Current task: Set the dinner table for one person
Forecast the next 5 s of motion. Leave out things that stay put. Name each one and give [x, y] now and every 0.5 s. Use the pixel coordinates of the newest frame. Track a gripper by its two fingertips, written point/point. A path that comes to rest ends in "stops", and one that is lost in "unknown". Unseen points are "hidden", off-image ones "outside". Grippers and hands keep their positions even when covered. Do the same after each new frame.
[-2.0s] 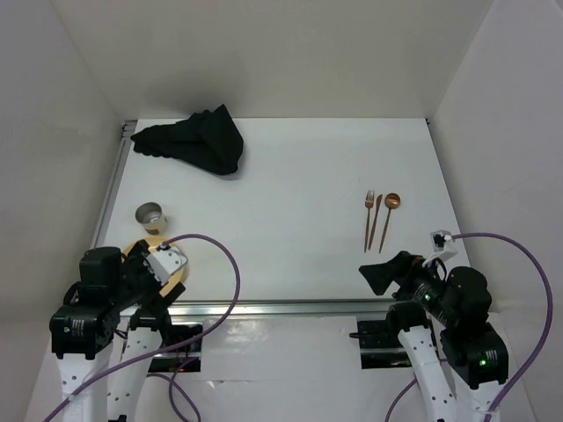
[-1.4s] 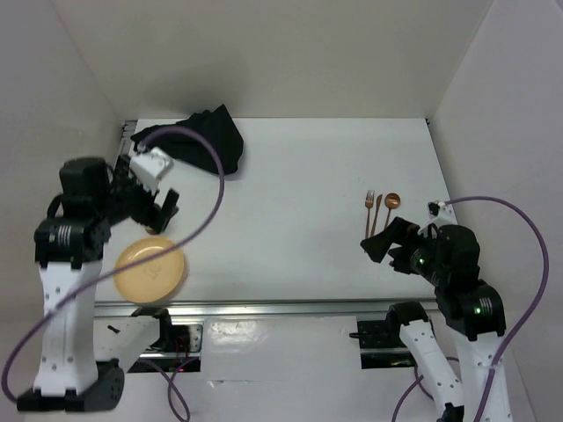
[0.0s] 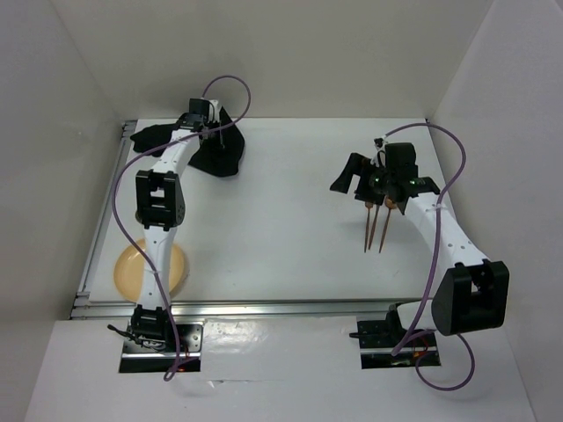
black cloth placemat: [197, 142] [197, 146] [245, 152] [261, 168] [263, 169] [259, 170] [259, 171] [258, 167] [257, 150] [261, 186] [243, 193]
robot's left gripper: [219, 150]/[224, 149] [222, 138]/[222, 138] [242, 102]/[242, 102] [239, 121]/[239, 121] [240, 123]/[240, 123] [239, 124]/[239, 124] [239, 125]/[239, 125] [235, 125]/[235, 125] [219, 121]/[219, 121] [203, 195]/[226, 209] [179, 215]/[204, 223]
robot's right gripper: [331, 187]/[354, 196] [316, 189]/[339, 193] [258, 206]/[282, 191] [274, 216]/[299, 202] [250, 224]/[274, 209] [271, 201]/[294, 187] [273, 198]/[288, 186] [260, 212]/[260, 212] [298, 127]/[298, 127] [305, 227]/[332, 218] [304, 229]/[330, 236]

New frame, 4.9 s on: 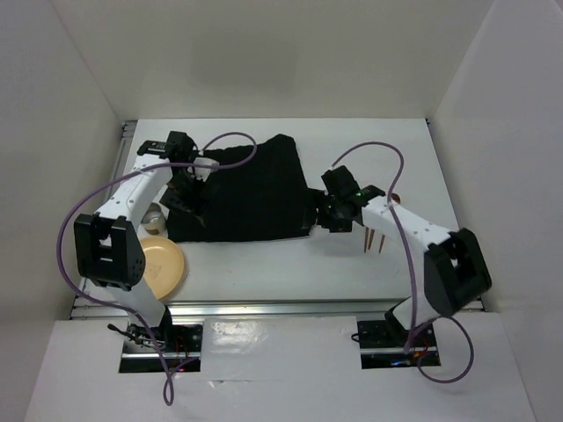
black cloth placemat: [243, 193] [243, 193] [266, 206] [269, 209] [271, 209] [274, 210] stops
robot's left gripper: [181, 215]/[205, 224] [177, 223]/[202, 229] [179, 223]/[204, 230] [192, 225]/[215, 233] [199, 234]/[215, 239] [199, 235]/[220, 241] [145, 164]/[171, 169] [97, 245]/[112, 242] [102, 279]/[120, 275] [116, 281]/[116, 281] [126, 278]/[126, 278]
robot's right gripper: [303, 226]/[330, 230] [293, 223]/[315, 232] [327, 238]/[327, 238] [330, 236]/[354, 252] [336, 246]/[336, 246] [334, 239]/[353, 252] [317, 207]/[343, 214] [302, 223]/[329, 225] [300, 226]/[326, 226] [303, 225]/[330, 226] [304, 224]/[331, 225]

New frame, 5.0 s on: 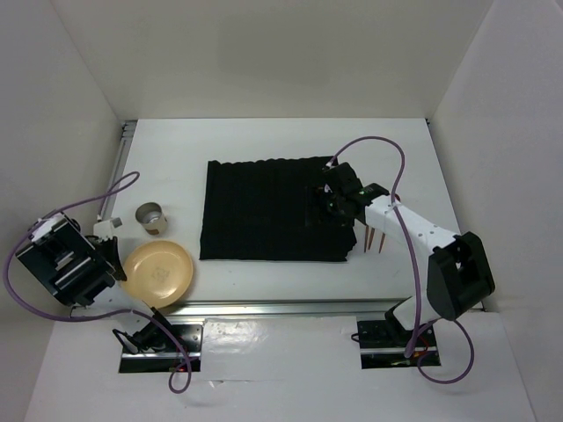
yellow plate: [157, 274] [157, 229] [218, 193] [270, 203] [274, 214] stops
metal cup: [151, 218] hidden hidden [151, 218] [151, 218] [151, 218] [151, 218] [150, 215] [180, 192] [206, 181] [220, 184]
robot's left gripper: [126, 279]/[126, 279] [110, 243]/[110, 243] [185, 165]/[185, 165] [257, 195]/[257, 195] [244, 198]/[256, 208] [146, 148]/[166, 152] [124, 213]/[137, 211] [136, 214]/[141, 213] [149, 208]/[149, 208] [199, 175]/[199, 175] [212, 179]/[212, 179]
robot's right gripper: [304, 224]/[331, 225] [306, 223]/[333, 224] [312, 215]/[340, 219] [354, 196]/[382, 210] [347, 202]/[374, 215] [320, 210]/[348, 217] [296, 215]/[324, 217] [296, 215]/[324, 217] [277, 215]/[304, 214] [225, 171]/[241, 169] [226, 178]/[237, 177]

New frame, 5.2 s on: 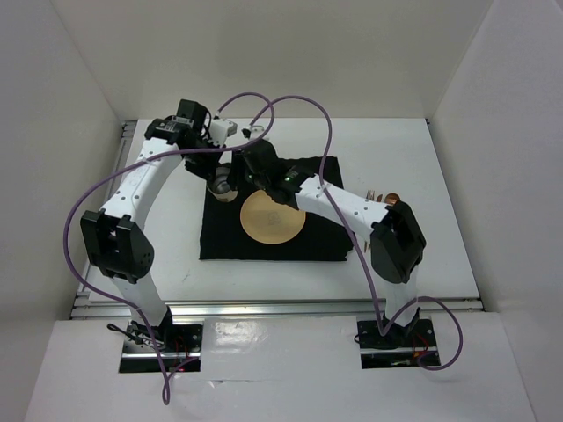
metal cup: [223, 185] [235, 190] [310, 165] [320, 172] [316, 173] stops
copper spoon: [388, 218] [388, 218] [388, 218] [388, 218] [388, 218] [388, 218] [388, 218] [386, 218] [358, 222] [327, 226] [325, 221]
robot's left gripper: [214, 180]/[214, 180] [213, 182]/[223, 186] [164, 176]/[184, 179] [165, 181]/[185, 184] stops
robot's right gripper: [228, 180]/[238, 179] [247, 184]/[247, 184] [325, 159]/[325, 159] [332, 168]/[332, 168] [322, 171]/[342, 173] [383, 170]/[404, 179] [382, 215]/[393, 221] [389, 220]/[389, 220] [350, 201]/[350, 201] [327, 228]/[327, 228] [326, 219]/[326, 219]

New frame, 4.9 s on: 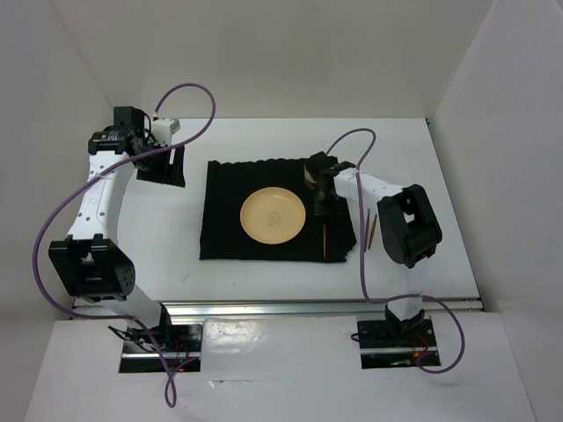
copper knife: [375, 221] [375, 221] [375, 221] [375, 221] [373, 219] [368, 212] [338, 215] [326, 219] [315, 223] stops
robot's right gripper: [326, 220]/[326, 220] [326, 216]/[329, 216] [328, 204]/[344, 205] [371, 217]/[384, 221] [372, 222]/[381, 225] [387, 223]/[387, 223] [330, 218]/[330, 218] [318, 226]/[318, 226] [310, 225]/[321, 224] [334, 198]/[348, 200] [360, 220]/[372, 223]

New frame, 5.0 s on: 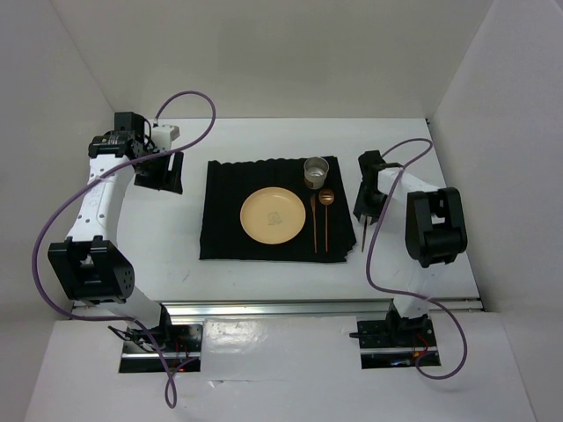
copper fork: [366, 218] [369, 215] [308, 149] [275, 149] [254, 152] [238, 158] [224, 201] [224, 203] [225, 209] stops
robot's left gripper: [160, 188]/[181, 191] [163, 188]/[183, 193] [222, 159]/[240, 174] [245, 171]/[264, 184] [254, 179]/[257, 181] [240, 183]/[240, 183] [231, 222]/[231, 222] [232, 222]/[232, 222] [226, 233]/[231, 224] [219, 237]/[229, 225] [216, 227]/[227, 215]
robot's right gripper: [361, 220]/[372, 223] [371, 214]/[371, 214] [312, 146]/[312, 146] [266, 156]/[266, 156] [258, 156]/[258, 156] [246, 155]/[254, 158] [259, 150]/[268, 152] [273, 148]/[283, 151] [279, 151]/[289, 153] [281, 151]/[292, 154] [284, 153]/[295, 156]

